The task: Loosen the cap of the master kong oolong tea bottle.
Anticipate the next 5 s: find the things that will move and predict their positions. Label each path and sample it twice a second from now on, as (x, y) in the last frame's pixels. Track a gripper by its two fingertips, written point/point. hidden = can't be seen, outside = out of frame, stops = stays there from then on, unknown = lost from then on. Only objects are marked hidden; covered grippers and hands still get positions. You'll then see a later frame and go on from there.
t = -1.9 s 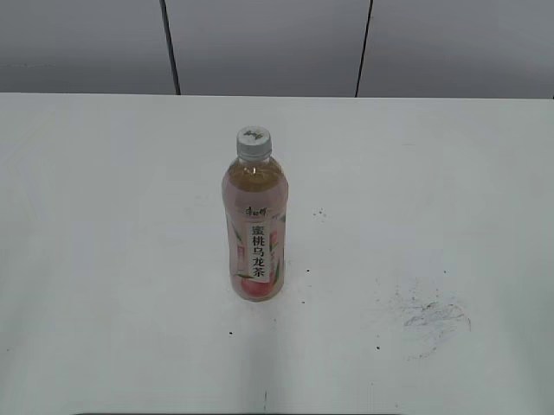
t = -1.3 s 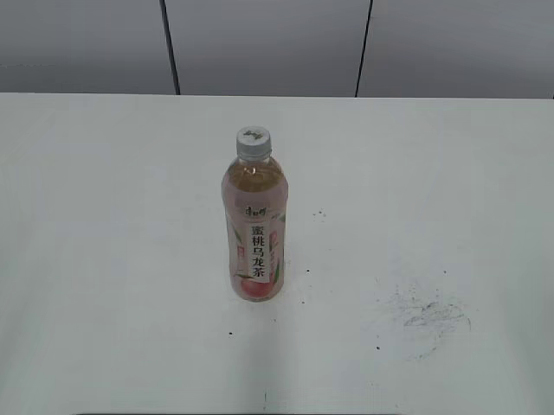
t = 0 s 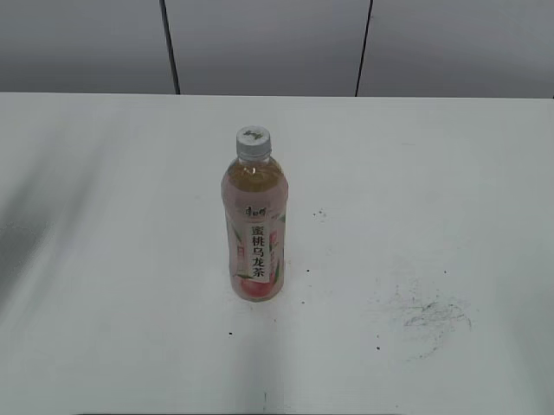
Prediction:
robot's left gripper: outside (55, 62)/(96, 67) (101, 83)/(137, 104) (134, 89)/(162, 121) (202, 147)/(226, 178) (235, 172)/(259, 203) (272, 169)/(297, 199) (288, 173)/(306, 198) stops

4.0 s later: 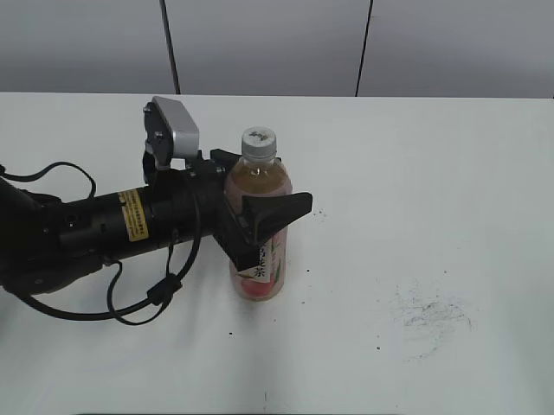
robot's right gripper: outside outside outside (443, 86)/(466, 70) (309, 65)/(344, 44) (253, 133)/(293, 121) (252, 140)/(288, 127) (255, 138)/(291, 125) (241, 144)/(286, 128) (238, 152)/(284, 139) (240, 150)/(278, 139)

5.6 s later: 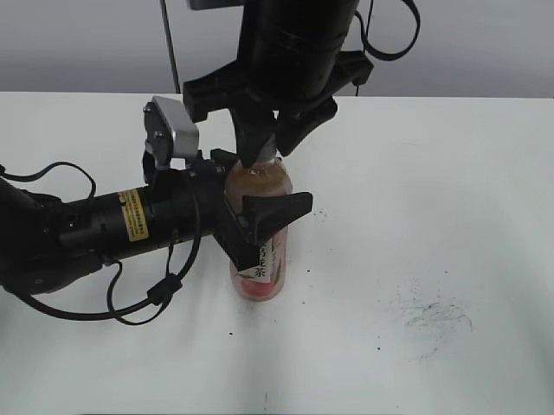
robot's right gripper: (249, 158)/(277, 149) (252, 160)/(276, 147) (262, 162)/(268, 139) (261, 165)/(255, 141) (263, 165)/(242, 143) (239, 182)/(235, 140) (244, 164)/(284, 138) (251, 160)/(276, 145) (256, 161)/(272, 143) (266, 164)/(263, 140) (274, 161)/(253, 141)

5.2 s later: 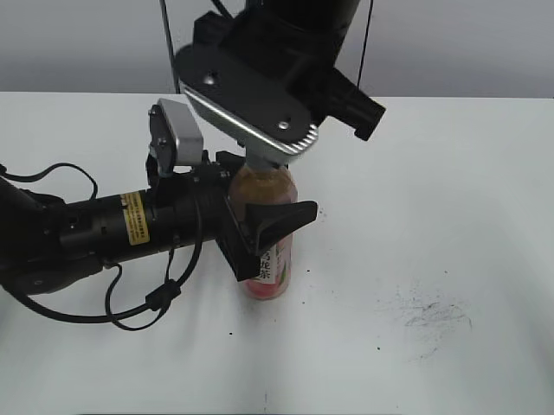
robot's right gripper: (275, 157)/(247, 143) (277, 161)/(244, 139) (254, 174)/(267, 130) (237, 162)/(280, 138) (241, 157)/(274, 140) (251, 161)/(272, 146) (265, 166)/(260, 141) (272, 160)/(242, 149) (273, 163)/(235, 149) (244, 171)/(250, 125) (231, 153)/(280, 136)

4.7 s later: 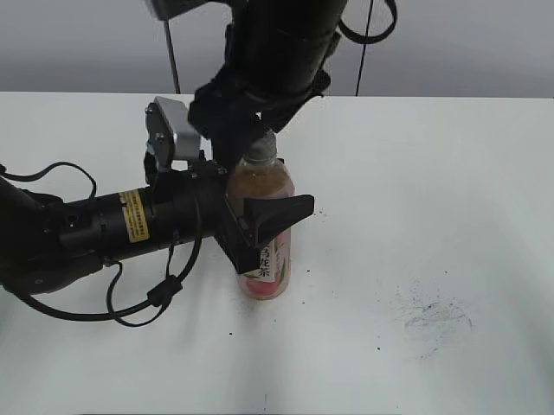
robot's right gripper: (230, 158)/(267, 127) (246, 155)/(293, 141) (251, 153)/(277, 144) (259, 161)/(267, 139) (273, 159)/(245, 144) (271, 154)/(240, 150) (267, 182)/(233, 137) (247, 163)/(287, 129) (246, 156)/(294, 142) (253, 157)/(279, 146) (266, 163)/(267, 139)

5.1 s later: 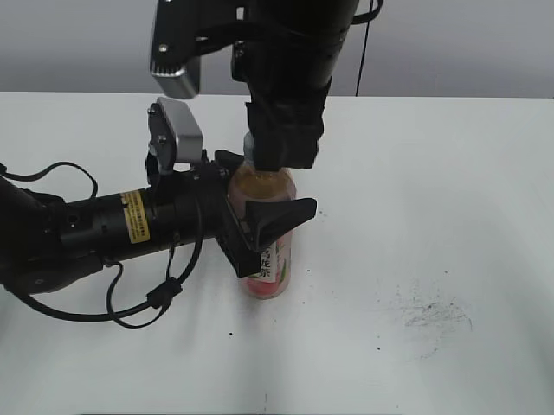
robot's right gripper: (268, 163)/(264, 139) (274, 160)/(247, 144) (272, 151)/(241, 149) (274, 153)/(241, 145) (269, 180)/(247, 132) (230, 149)/(274, 119) (241, 161)/(290, 141) (237, 153)/(280, 138) (247, 152)/(273, 141) (258, 159)/(267, 137) (270, 161)/(248, 140)

